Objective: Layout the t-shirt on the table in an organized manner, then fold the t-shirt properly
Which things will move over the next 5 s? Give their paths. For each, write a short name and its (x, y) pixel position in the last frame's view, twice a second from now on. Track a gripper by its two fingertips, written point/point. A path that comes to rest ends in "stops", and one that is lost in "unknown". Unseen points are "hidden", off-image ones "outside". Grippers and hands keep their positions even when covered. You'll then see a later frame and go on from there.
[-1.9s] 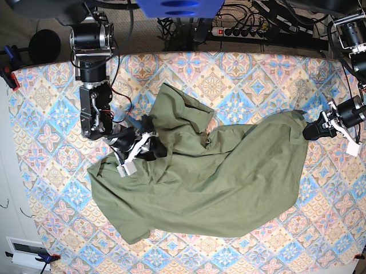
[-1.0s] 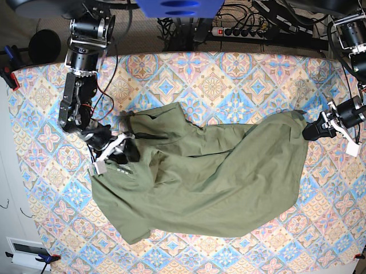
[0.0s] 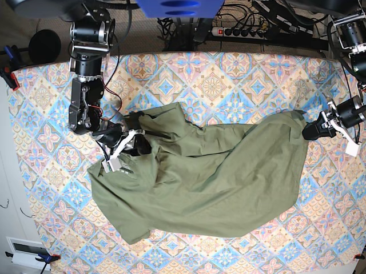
green t-shirt: (201, 176) (201, 176) (201, 176) (200, 174) (193, 164) (186, 154) (182, 148) (182, 148) (182, 148) (182, 148) (187, 141)
robot's left gripper: (306, 129)/(302, 130) (304, 129)/(300, 130) (303, 128)/(298, 130) (302, 128)/(298, 130) (303, 128)/(298, 130) (301, 118)/(297, 119) (299, 90)/(292, 93) (291, 82)/(283, 89) (286, 84)/(276, 90) (283, 78)/(278, 81) (293, 66)/(292, 66)
robot's right gripper: (149, 145)/(143, 146) (115, 133)/(114, 133) (126, 119)/(113, 124) (141, 119)/(130, 124) (120, 110)/(119, 110) (84, 75)/(83, 75) (86, 63)/(85, 64) (86, 63)/(85, 63) (85, 72)/(84, 72) stops

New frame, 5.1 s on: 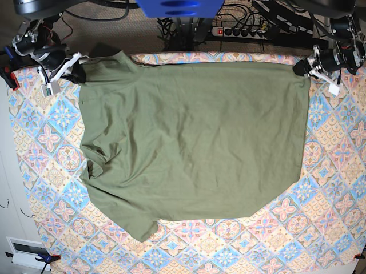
green t-shirt: (189, 140) (189, 140) (189, 140) (189, 140) (183, 165) (169, 201) (168, 251) (237, 233) (247, 202) (261, 185) (265, 181)
robot's left gripper: (296, 68)/(293, 70) (311, 63)/(303, 71) (304, 73)/(295, 81) (295, 75)/(295, 76) (301, 143)/(300, 143) (280, 262)/(280, 262) outside (311, 229)/(310, 229) (344, 143)/(343, 143) (355, 113)/(355, 113) (361, 111)/(361, 111)
robot's right gripper: (85, 74)/(84, 74) (85, 74)/(84, 74) (85, 74)/(84, 74) (84, 74)/(84, 75) (49, 126)/(48, 126) (29, 226)/(29, 226) outside (22, 197)/(22, 197) (97, 144)/(96, 145) (156, 141)/(146, 148) (186, 125)/(174, 131)

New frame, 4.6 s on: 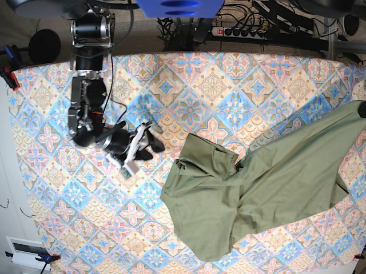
green t-shirt: (264, 183) (265, 181) (266, 179) (266, 179) (266, 179) (264, 179) (256, 179) (197, 178) (179, 153) (188, 136) (188, 134)
robot's left gripper: (358, 109)/(358, 110) (359, 111)/(359, 111) (353, 106)/(352, 106) (351, 106)/(350, 106) (351, 106)/(351, 106) (350, 110)/(350, 110) (339, 131)/(338, 131) (294, 139)/(293, 139) (287, 95)/(287, 94) (305, 86)/(305, 86) (296, 71)/(296, 71)
robot's right gripper: (162, 138)/(152, 145) (184, 132)/(172, 138) (202, 129)/(190, 135) (203, 137)/(191, 144) (188, 136)/(176, 143) (209, 132)/(199, 137) (152, 160)/(152, 161) (68, 176)/(68, 176) (51, 114)/(51, 114) (29, 78)/(29, 78) (66, 95)/(59, 98)

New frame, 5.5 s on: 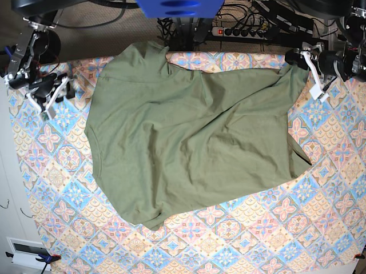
green t-shirt: (188, 134) (188, 134) (188, 134) (188, 134) (183, 127) (178, 122) (178, 122) (178, 122) (179, 122) (181, 122) (182, 122)
robot's left gripper: (301, 56)/(288, 50) (306, 50)/(293, 43) (312, 47)/(299, 39) (327, 73)/(313, 69) (322, 103)/(313, 110) (297, 142)/(289, 151) (290, 159)/(282, 170) (296, 160)/(288, 172) (285, 164)/(284, 167) (304, 205)/(304, 205) (307, 190)/(300, 199)
robot's right gripper: (76, 87)/(66, 90) (95, 96)/(86, 100) (100, 89)/(84, 95) (120, 91)/(111, 95) (79, 85)/(79, 85) (74, 85)/(74, 85) (72, 86)/(72, 86) (72, 91)/(71, 91) stops

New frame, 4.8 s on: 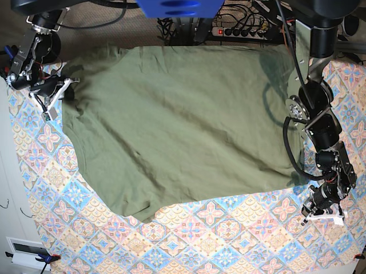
green t-shirt: (182, 122) (182, 122) (182, 122) (182, 122) (182, 122) (182, 122) (182, 122) (182, 121) (180, 125) (178, 128) (177, 129)
robot's left gripper: (301, 211)/(301, 211) (309, 155)/(303, 162) (308, 95)/(299, 97) (300, 50)/(285, 52) (301, 50)/(286, 52) (305, 58)/(288, 61) (290, 51)/(274, 53) (282, 49)/(281, 49) (300, 74)/(299, 74) (295, 85)/(294, 85) (295, 85)/(294, 85)
robot's right gripper: (72, 91)/(72, 91) (72, 91)/(71, 91) (72, 91)/(72, 91) (72, 91)/(72, 91) (72, 91)/(72, 91) (72, 91)/(72, 91) (72, 91)/(72, 91) (72, 91)/(71, 92) (72, 92)/(72, 92) (68, 100)/(67, 100) (73, 86)/(64, 88)

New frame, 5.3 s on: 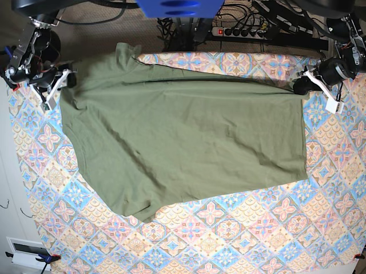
robot's left gripper: (295, 85)/(294, 85) (295, 85)/(294, 85) (295, 85)/(294, 85) (295, 86)/(294, 86) (295, 86)/(294, 86) (295, 85)/(294, 85) (298, 95)/(297, 95) (297, 93)/(297, 93) (312, 77)/(297, 76) (301, 65)/(288, 67) (300, 74)/(287, 76)
robot's right gripper: (74, 77)/(65, 79) (75, 74)/(67, 76) (75, 69)/(66, 71) (73, 62)/(64, 64) (68, 62)/(66, 63) (66, 73)/(64, 73) (62, 89)/(60, 89) (60, 103)/(58, 103) (62, 81)/(57, 82) stops

